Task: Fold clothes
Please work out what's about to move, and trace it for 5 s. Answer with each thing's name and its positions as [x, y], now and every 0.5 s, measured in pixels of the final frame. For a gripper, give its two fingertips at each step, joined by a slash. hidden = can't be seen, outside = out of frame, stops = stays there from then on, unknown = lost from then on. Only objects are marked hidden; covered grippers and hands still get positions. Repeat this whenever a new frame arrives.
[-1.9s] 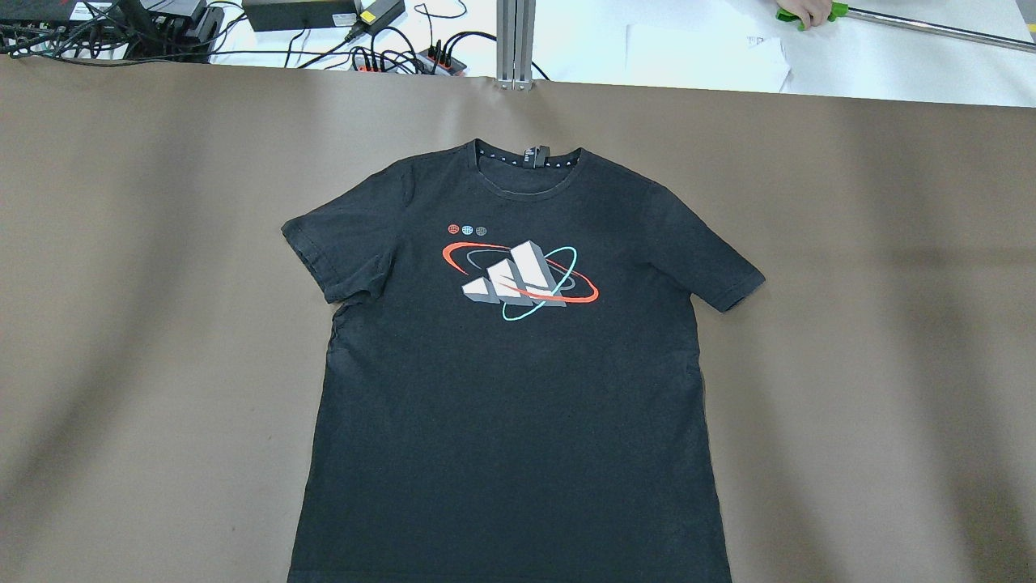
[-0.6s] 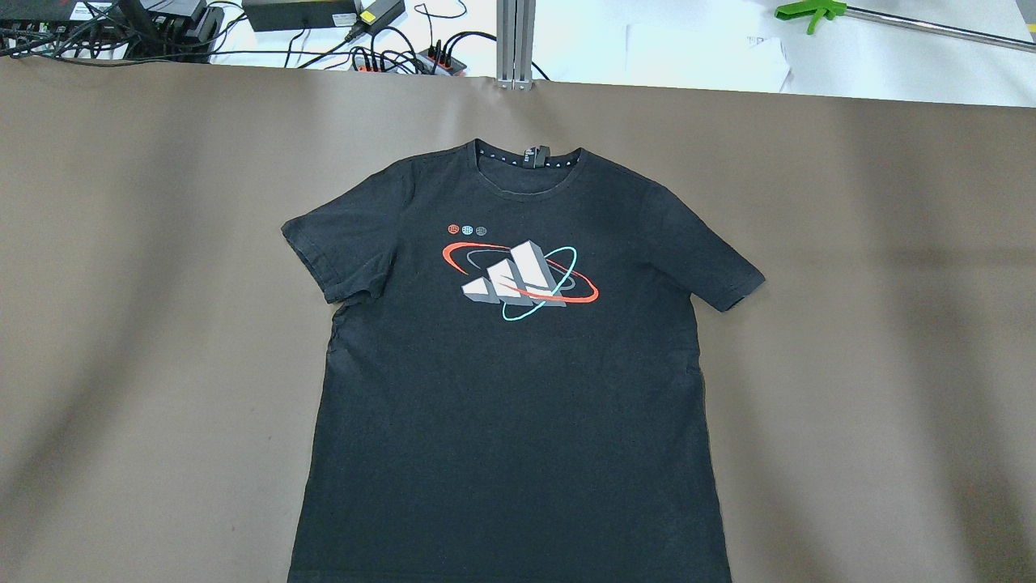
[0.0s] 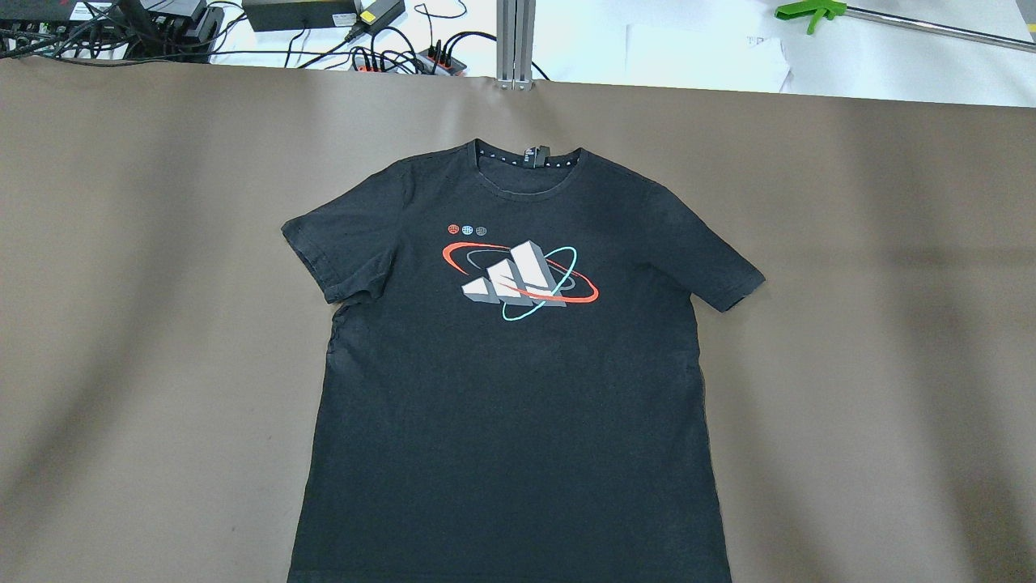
robot's left gripper: outside [41, 80]/[115, 102] [178, 104]/[240, 110] [237, 123]/[291, 120] [257, 133]/[310, 126] [264, 136]/[316, 127] [269, 133]/[322, 124] [274, 130]/[326, 121] stops
robot's right gripper: outside outside [954, 180]/[1016, 164] [843, 196]/[897, 188] [758, 237]/[807, 234] [745, 261]/[791, 256] [733, 259]/[779, 257] [726, 267]/[772, 265] [719, 281]/[765, 278] [726, 288]/[770, 285] [727, 290]/[746, 290]

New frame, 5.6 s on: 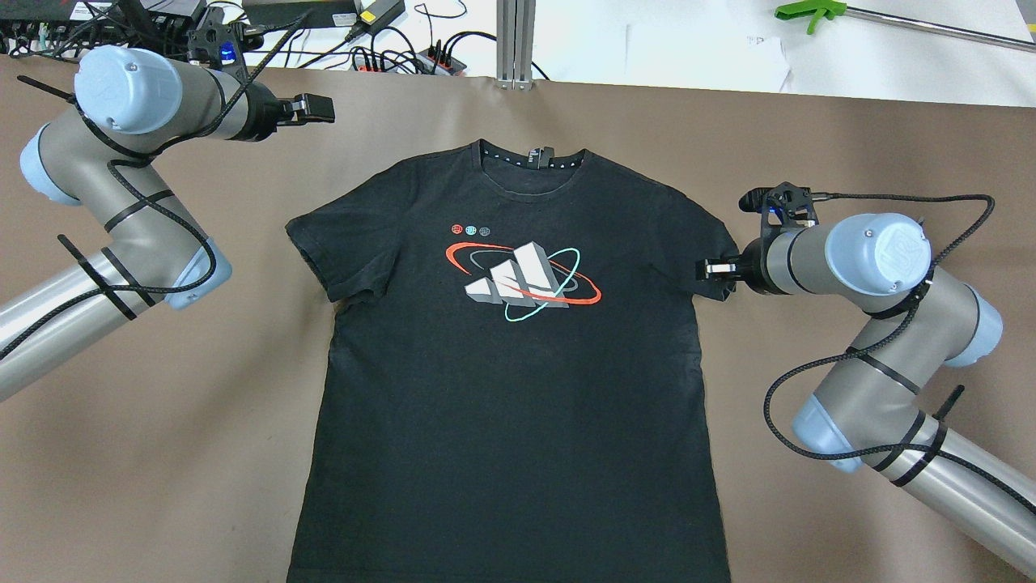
metal reacher with green handle: [915, 24] [915, 24] [915, 24] [915, 24] [915, 24] [915, 24] [915, 24] [924, 23] [954, 17] [984, 11] [1008, 6]
robot's left gripper: [277, 125]/[330, 116] [273, 126]/[326, 117] [278, 130]/[331, 122] [278, 132]/[331, 124] [280, 134]/[333, 126] [287, 157]/[339, 156] [279, 184]/[330, 187] [284, 209]/[335, 215] [280, 212]/[330, 220] [274, 216]/[322, 224] [287, 222]/[305, 225]
robot's right gripper: [711, 273]/[719, 273] [640, 283]/[648, 283] [596, 268]/[605, 268] [570, 254]/[613, 255] [560, 248]/[613, 249] [565, 238]/[618, 241] stops

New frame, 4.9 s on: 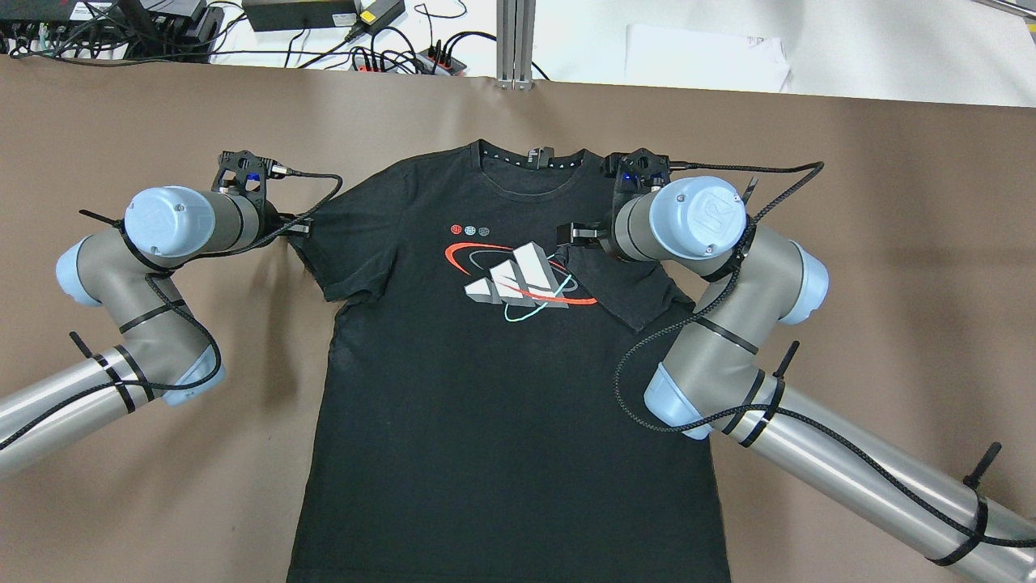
robot's left gripper: [283, 221]/[310, 225] [304, 223]/[306, 223] [338, 208]/[340, 208] [420, 195]/[422, 195] [451, 204]/[453, 204] [437, 191]/[469, 189] [372, 217]/[432, 205] [327, 260]/[388, 246] [299, 293]/[360, 280] [290, 357]/[347, 346] [293, 399]/[350, 389]
robot's right gripper: [570, 240]/[623, 242] [572, 241]/[625, 243] [575, 244]/[628, 246] [584, 251]/[637, 253] [585, 255]/[638, 257] [585, 255]/[638, 256] [610, 285]/[665, 286] [654, 329]/[709, 330] [678, 383]/[732, 390] [730, 444]/[778, 451] [703, 519]/[751, 525]

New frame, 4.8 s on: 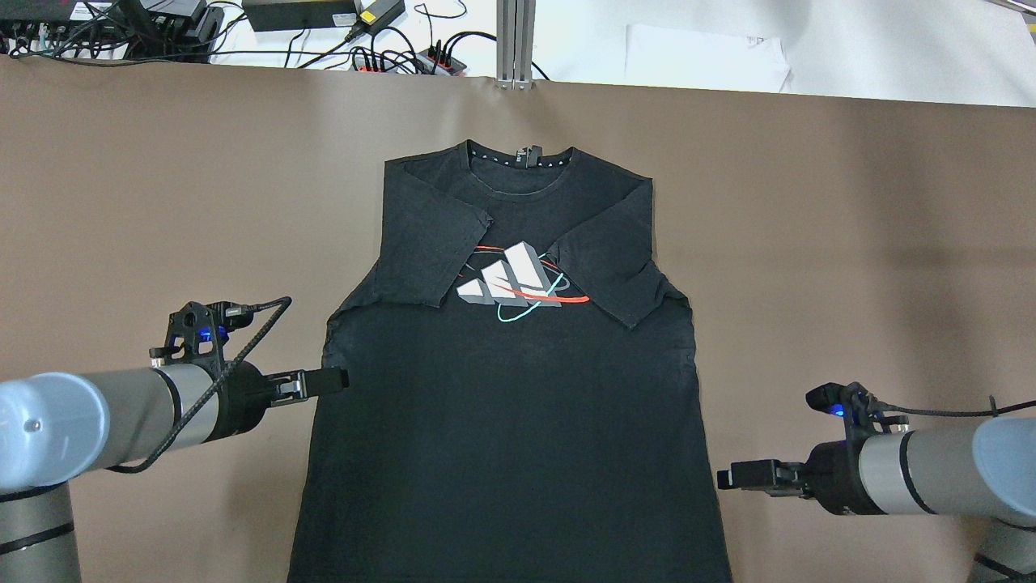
robot's left gripper: [292, 388]/[348, 378] [291, 401]/[348, 391] [290, 398]/[347, 387] [292, 397]/[349, 387] [298, 412]/[356, 402] [302, 492]/[359, 486] [288, 540]/[343, 540] [289, 567]/[344, 570] [287, 568]/[342, 571] [291, 567]/[339, 570] [315, 568]/[330, 569]
robot's right gripper: [719, 481]/[766, 489] [692, 553]/[741, 557] [688, 579]/outside [694, 581]/[706, 581] [697, 577]/[699, 578] [694, 565]/[696, 565] stops

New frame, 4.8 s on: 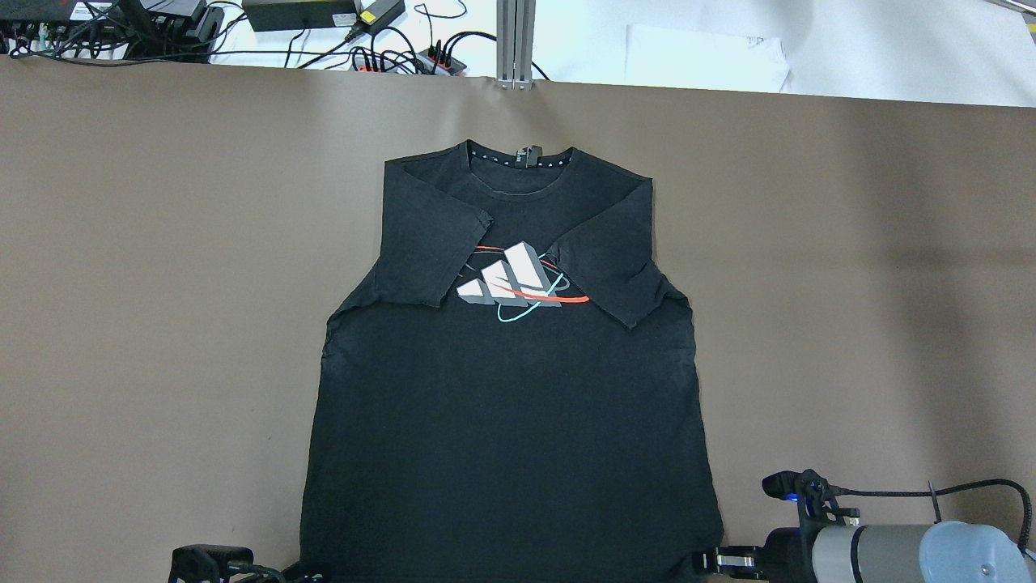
black printed T-shirt: [512, 376] [511, 376] [509, 384] [516, 419] [535, 445] [531, 433] [531, 407] [528, 385] [529, 371] [523, 357] [521, 344]
robot's left gripper: [305, 567]/[335, 569] [324, 569]/[326, 569] [310, 574]/[312, 574] outside outside outside [329, 487]/[331, 487] [340, 394]/[341, 393] [357, 310]/[358, 309] [360, 268]/[361, 267] [341, 255]/[343, 254]
robot's right gripper: [694, 560]/[696, 561] [694, 560]/[696, 560] [701, 562]/[702, 562] outside outside [783, 574]/[783, 574] [754, 456]/[755, 457] [718, 376]/[719, 377] [705, 338]/[705, 339] [703, 311]/[703, 312] [715, 273]/[716, 274]

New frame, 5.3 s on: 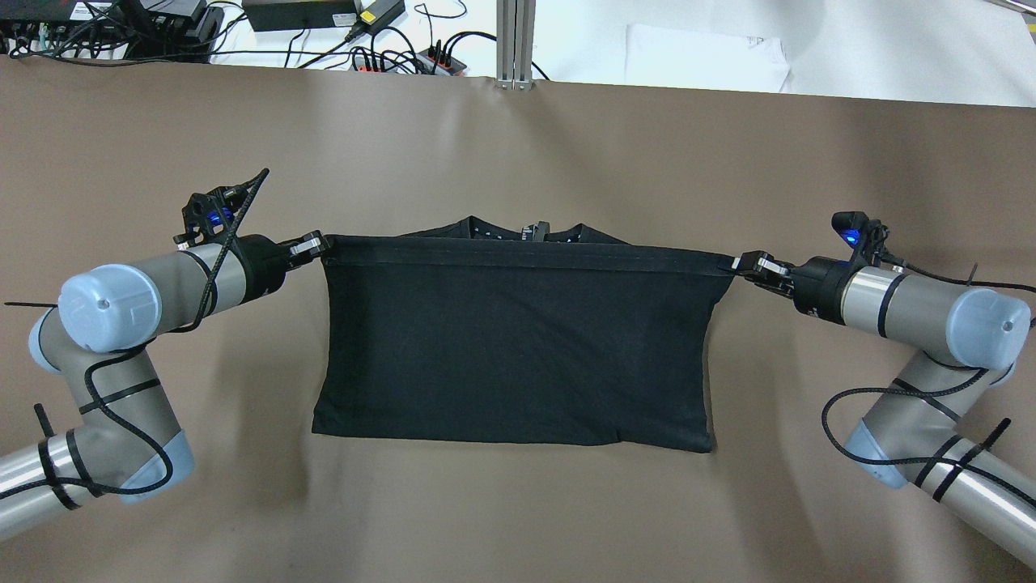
black printed T-shirt: [520, 337] [516, 333] [515, 332] [514, 333] [513, 334] [513, 334] [513, 334] [513, 334] [523, 335] [537, 350] [555, 388]
robot's left gripper: [333, 242]/[335, 241] [353, 222]/[355, 221] [353, 220]/[356, 219] [332, 225]/[363, 212] [320, 227]/[365, 207] [319, 228]/[364, 207] stops
robot's right gripper: [720, 262]/[721, 263] [701, 246]/[702, 247] [687, 237]/[690, 239] [691, 243]/[713, 260] [703, 307]/[735, 334] [684, 382]/[717, 411] [676, 415]/[711, 443] [680, 425]/[700, 440] [690, 431]/[691, 432] [736, 410]/[737, 411] [722, 507]/[723, 507]

